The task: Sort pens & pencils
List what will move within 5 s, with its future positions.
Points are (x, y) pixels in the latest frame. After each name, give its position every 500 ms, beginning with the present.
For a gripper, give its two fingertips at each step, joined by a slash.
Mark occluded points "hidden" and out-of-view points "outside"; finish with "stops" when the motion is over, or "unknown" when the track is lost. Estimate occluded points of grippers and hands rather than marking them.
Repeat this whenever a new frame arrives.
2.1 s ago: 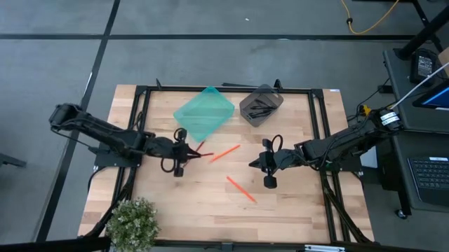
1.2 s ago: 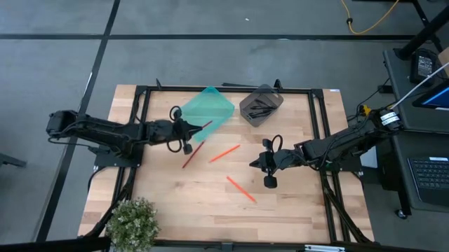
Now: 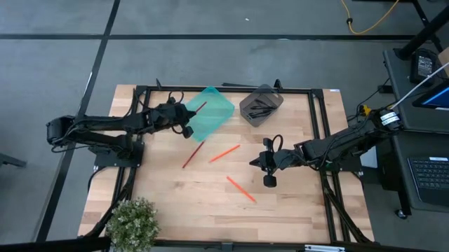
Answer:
dark red pencil: (194, 113) (199, 113) (203, 112) (203, 114) (203, 119) (203, 123) stops
robot's left gripper: (195, 113)/(196, 114) (195, 112)/(195, 113) (203, 113)/(203, 114) (201, 116)/(201, 117) (200, 116)/(200, 118) (201, 117)/(202, 119) (199, 126)/(199, 128) (197, 153)/(197, 155) (194, 166)/(194, 169) (193, 161)/(195, 166) (190, 156)/(193, 161)

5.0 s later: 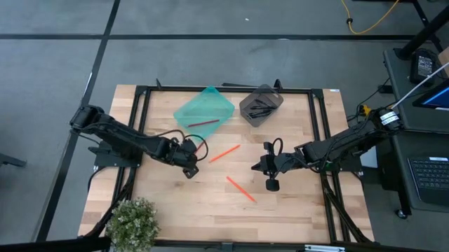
robot's left gripper: (190, 156)/(193, 161) (190, 153)/(193, 157) (192, 152)/(195, 156) (191, 155)/(194, 159) (192, 154)/(195, 158) (192, 153)/(195, 157) (194, 155)/(194, 155) (193, 155)/(194, 155) (197, 154)/(197, 155) (198, 156)/(198, 156) (200, 154)/(200, 154)

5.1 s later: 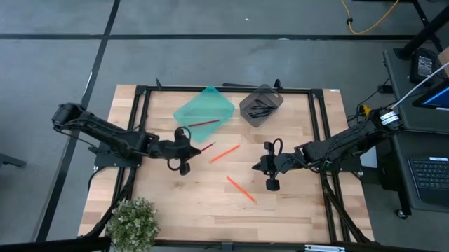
dark red pencil: (201, 151) (198, 149) (196, 137) (195, 125) (199, 121) (202, 116) (202, 116) (202, 117) (202, 119) (203, 123) hidden
robot's left gripper: (201, 152)/(201, 152) (202, 150)/(202, 150) (197, 132)/(198, 133) (196, 121)/(196, 121) (197, 116)/(198, 117) (202, 116)/(202, 116) (201, 117)/(201, 117) (200, 121)/(200, 121) (202, 118)/(203, 120) (205, 118)/(206, 121) (210, 126)/(210, 130)

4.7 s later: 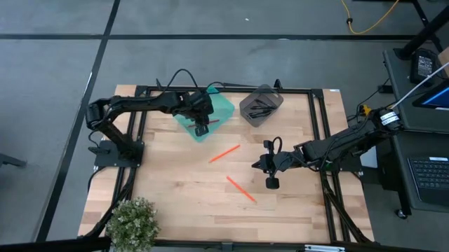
robot's left gripper: (207, 118)/(208, 121) (212, 135)/(213, 139) (221, 155)/(221, 159) (223, 152)/(224, 155) (223, 148)/(224, 152) (222, 151)/(223, 154) (225, 150)/(226, 153) (225, 151)/(226, 155) (224, 153)/(225, 156) stops

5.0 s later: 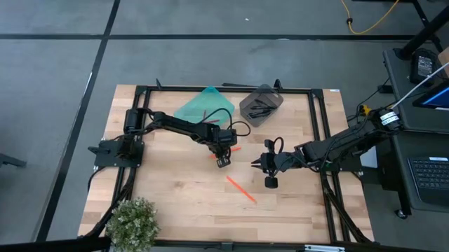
orange pencil: (225, 153) (223, 154) (221, 156) (219, 153) (214, 151) (213, 150) (211, 142) (208, 130) (203, 122) (202, 115) (203, 110)
robot's left gripper: (223, 155)/(223, 155) (223, 155)/(223, 155) (220, 156)/(220, 156) (219, 154)/(219, 154) (212, 151)/(212, 152) (213, 150)/(213, 151) (215, 146)/(215, 147) (210, 128)/(210, 129) (205, 121)/(206, 121) (202, 114)/(203, 114) (203, 110)/(204, 110)

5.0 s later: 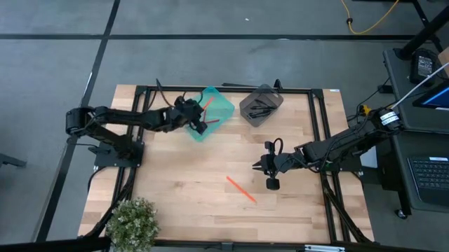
orange pencil: (203, 110) (206, 113) (199, 116) (194, 114) stops
robot's left gripper: (203, 110)/(204, 110) (203, 114)/(203, 115) (199, 118)/(200, 119) (201, 117)/(202, 120) (210, 110)/(211, 113) (211, 134)/(211, 138) (209, 165)/(208, 170) (202, 177)/(201, 181) (196, 175)/(195, 179) (195, 179)/(194, 183) (195, 180)/(193, 185)
robot's right gripper: (253, 169)/(253, 167) (253, 169)/(253, 167) (253, 169)/(253, 167) (253, 169)/(253, 167) (253, 167)/(253, 165) (254, 169)/(254, 167) (254, 173)/(254, 171) (253, 178)/(253, 173) (248, 183)/(248, 177) (252, 189)/(253, 187) (255, 193)/(255, 193)

